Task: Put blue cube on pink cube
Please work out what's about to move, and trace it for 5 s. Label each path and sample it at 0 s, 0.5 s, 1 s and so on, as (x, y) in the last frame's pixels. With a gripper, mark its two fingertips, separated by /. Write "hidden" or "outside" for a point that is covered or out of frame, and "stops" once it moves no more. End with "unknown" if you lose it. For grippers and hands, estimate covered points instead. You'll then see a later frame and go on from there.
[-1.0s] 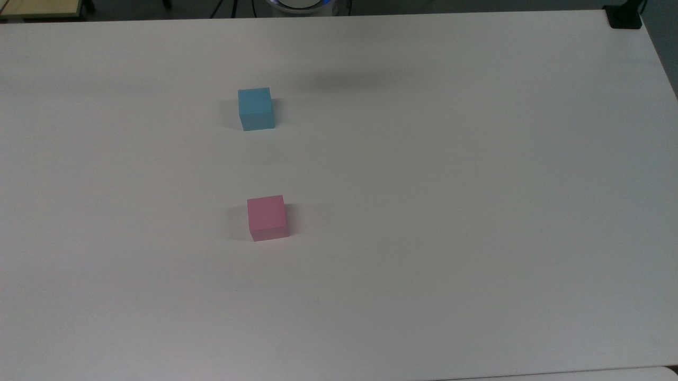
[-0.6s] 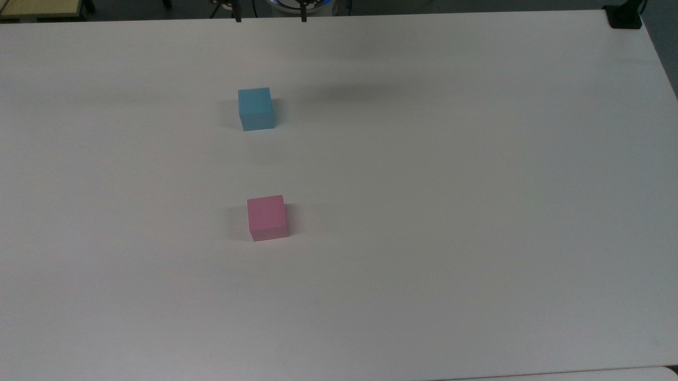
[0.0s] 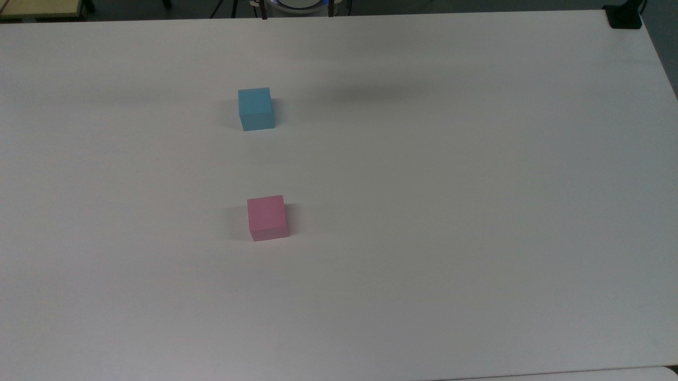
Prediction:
black robot gripper: (265, 18)/(331, 16) (254, 29)/(322, 30) (255, 40)/(321, 42) (264, 40)/(331, 42) (266, 43)/(333, 44) (267, 43)/(334, 45) (249, 18)/(317, 25) (240, 27)/(308, 32) (240, 52)/(305, 54) (222, 88)/(279, 88) (214, 93)/(265, 89)

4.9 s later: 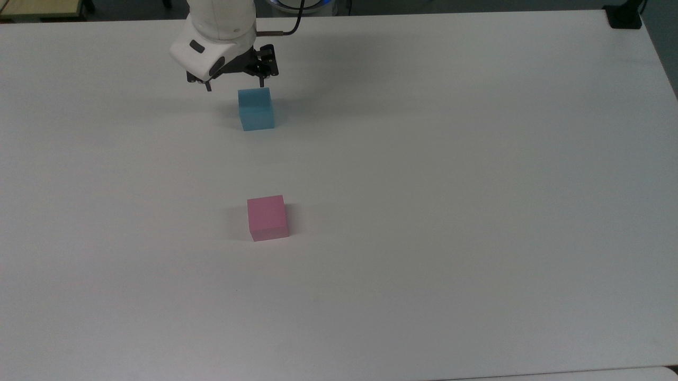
blue cube: (256, 109) (256, 109) (256, 109) (253, 108) (252, 84) (258, 91) (264, 144) (264, 178) (264, 196) (265, 202) (264, 204)
black robot gripper: (210, 90)/(262, 87) (225, 101)/(274, 96) (236, 106)/(273, 102) (236, 104)/(268, 102) (234, 77)/(269, 78) (238, 82)/(277, 85) (244, 137)/(284, 141) (245, 171)/(283, 174) (245, 189)/(282, 192) (242, 194)/(286, 196) (231, 190)/(290, 194)

